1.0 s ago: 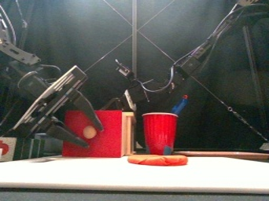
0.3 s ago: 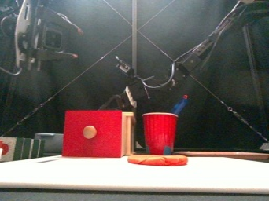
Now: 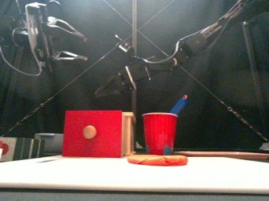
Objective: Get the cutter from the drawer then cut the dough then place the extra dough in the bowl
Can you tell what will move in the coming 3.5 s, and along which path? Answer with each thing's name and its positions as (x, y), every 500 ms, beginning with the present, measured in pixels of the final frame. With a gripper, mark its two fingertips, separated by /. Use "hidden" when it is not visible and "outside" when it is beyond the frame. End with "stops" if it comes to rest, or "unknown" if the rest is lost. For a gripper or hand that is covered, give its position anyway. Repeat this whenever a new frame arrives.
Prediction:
metal ring cutter with handle: hidden hidden hidden hidden hidden (97, 113) (134, 78) (198, 109)
robot's left gripper: (85, 59)/(82, 37) (82, 44)/(76, 28) (80, 48)/(75, 33) (77, 52)/(73, 36) (75, 53)/(71, 38) (75, 53)/(71, 38) (75, 55)/(73, 41) (82, 49)/(80, 34)
robot's right gripper: (100, 86)/(100, 86) (104, 90)/(108, 96) (102, 106)/(107, 111) (102, 113)/(105, 115) (101, 112)/(104, 114) (100, 84)/(102, 87) (146, 55)/(145, 59) (202, 80)/(197, 85)

